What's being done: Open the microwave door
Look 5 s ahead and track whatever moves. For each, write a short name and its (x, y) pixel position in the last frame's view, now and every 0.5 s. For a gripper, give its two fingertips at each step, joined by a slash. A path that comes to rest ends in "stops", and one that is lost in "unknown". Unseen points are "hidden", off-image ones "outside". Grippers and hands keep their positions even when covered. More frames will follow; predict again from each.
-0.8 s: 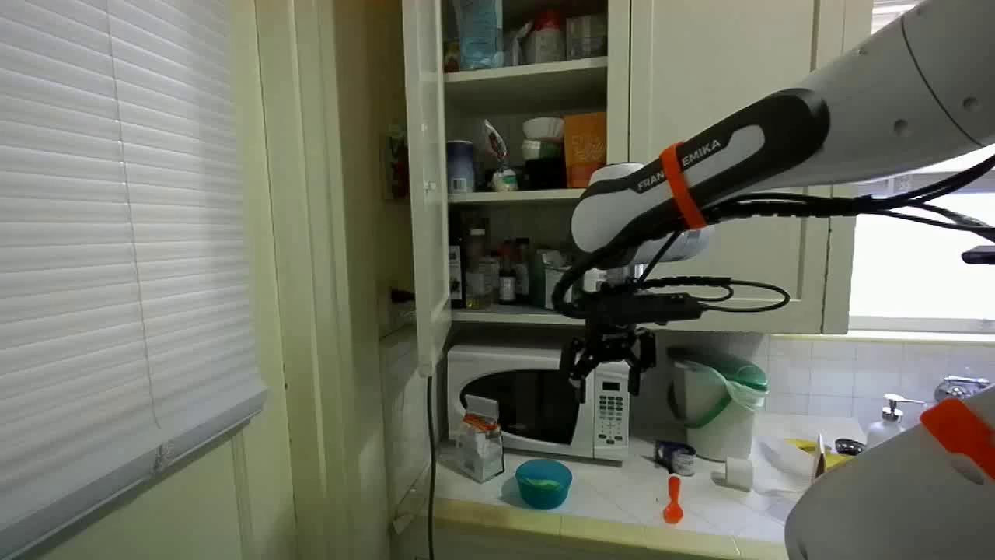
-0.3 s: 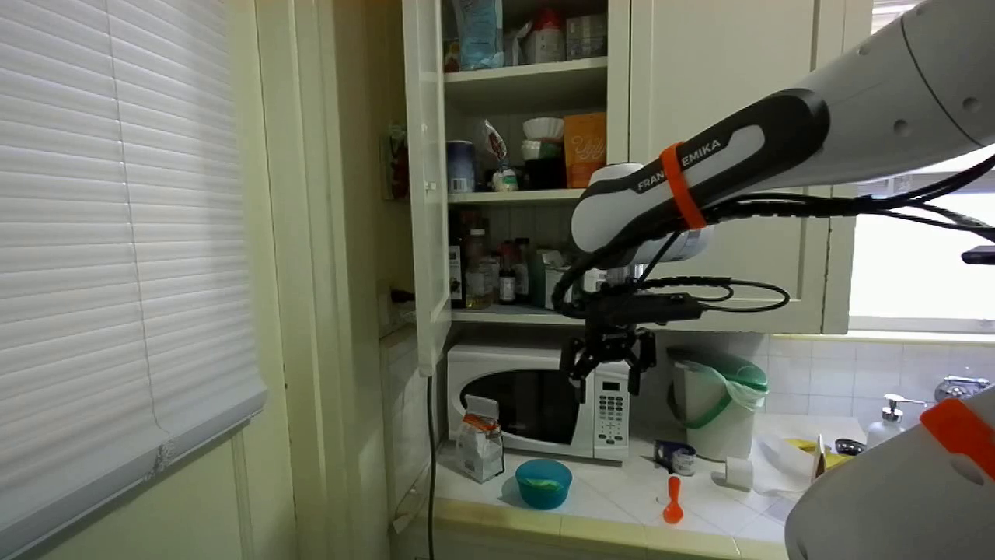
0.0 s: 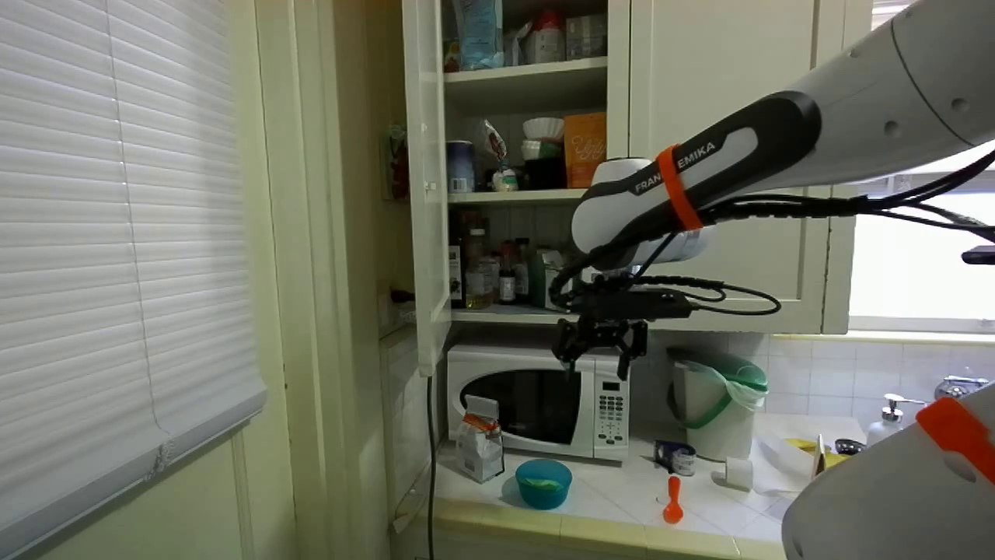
gripper: (621, 379)/(573, 383) (611, 370)/(566, 370) (616, 379)/(575, 378) (612, 381)/(571, 379) (610, 384)/(571, 381) (602, 391)/(568, 389) (595, 397)/(569, 395) stops

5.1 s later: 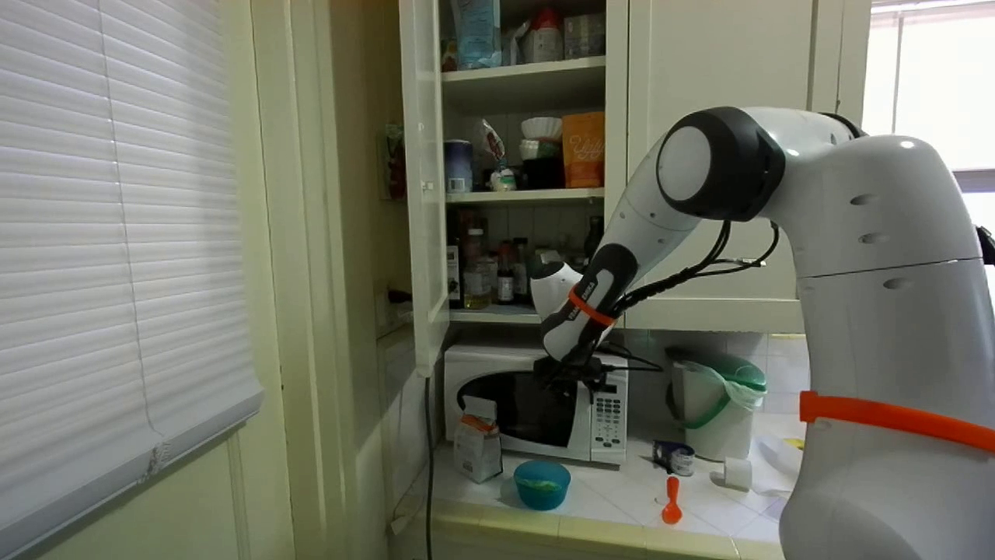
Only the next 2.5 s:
gripper: (593, 402)/(577, 402) (591, 406)/(575, 406) (580, 422)/(563, 421) (583, 453)/(548, 453) (579, 449)/(536, 449) (583, 390)/(539, 388)

